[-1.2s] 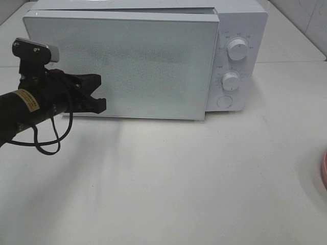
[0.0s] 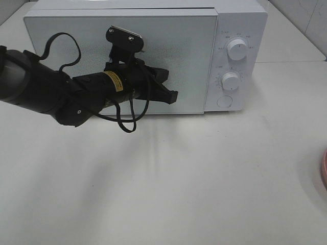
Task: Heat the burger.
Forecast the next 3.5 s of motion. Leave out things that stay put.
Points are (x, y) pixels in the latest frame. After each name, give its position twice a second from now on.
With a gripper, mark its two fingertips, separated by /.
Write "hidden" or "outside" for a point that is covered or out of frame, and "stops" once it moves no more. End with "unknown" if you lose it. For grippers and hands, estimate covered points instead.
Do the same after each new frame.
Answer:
black robot gripper: (176, 96)/(168, 74) (184, 85)/(173, 66) (170, 93)/(158, 81) outside outside outside outside outside

